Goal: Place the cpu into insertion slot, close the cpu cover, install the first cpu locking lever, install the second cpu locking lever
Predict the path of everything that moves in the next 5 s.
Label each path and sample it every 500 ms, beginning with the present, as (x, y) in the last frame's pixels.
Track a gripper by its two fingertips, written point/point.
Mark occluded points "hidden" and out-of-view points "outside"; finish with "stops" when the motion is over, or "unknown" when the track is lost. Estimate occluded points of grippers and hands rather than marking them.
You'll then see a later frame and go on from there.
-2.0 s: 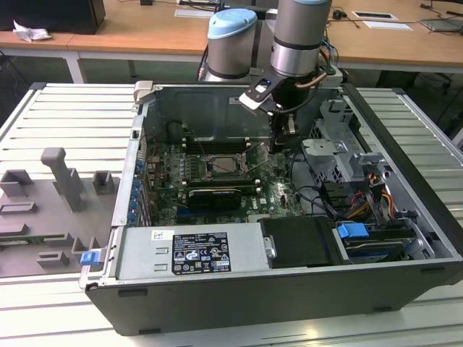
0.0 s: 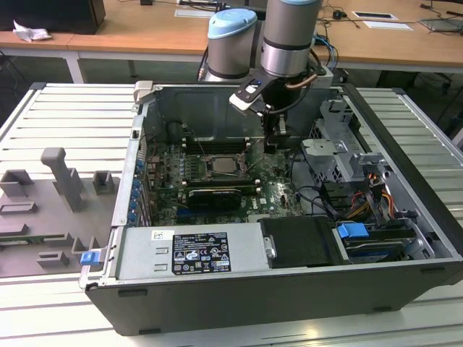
metal CPU socket cover: (252, 158) (251, 156) (249, 155) (249, 155) (248, 155) (247, 154) (246, 154) stops
gripper: (268, 155)/(268, 155) (264, 155)/(264, 155) (263, 155)/(263, 155) (262, 155)/(261, 155) (261, 155)/(261, 155) (259, 155)/(259, 155) (258, 155)/(258, 155) (255, 155)/(255, 155) stops

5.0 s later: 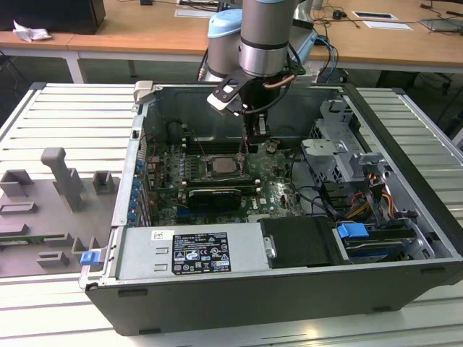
metal CPU socket cover: (242, 153) (239, 155) (227, 164) stops
metal CPU locking lever: (199, 144) (200, 144) (206, 143) (214, 146) (221, 149) stops
gripper: (251, 155)/(251, 155) (250, 155)/(250, 155) (248, 155)/(248, 155) (247, 156)/(247, 156) (245, 156)/(245, 156) (240, 157)/(240, 156) (232, 157)/(232, 157) (228, 157)/(228, 157) stops

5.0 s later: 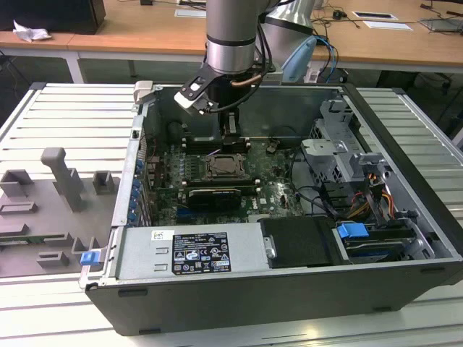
gripper: (226, 155)/(226, 155) (227, 152)/(227, 152) (227, 150)/(227, 150) (227, 148)/(227, 148) (227, 146)/(227, 146) (227, 145)/(227, 144) (227, 143)/(227, 143) (227, 142)/(227, 142) stops

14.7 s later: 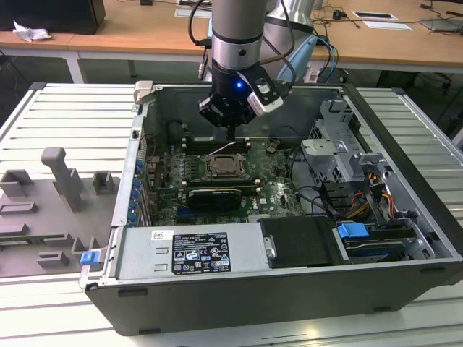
gripper: (230, 141)/(230, 141) (230, 141)/(230, 141) (230, 142)/(229, 142) (227, 145)/(227, 145) (226, 147)/(226, 147) (225, 148)/(225, 148) (225, 146)/(225, 146) (225, 147)/(225, 147) (228, 148)/(228, 148) (230, 150)/(230, 150) (231, 153)/(231, 153)

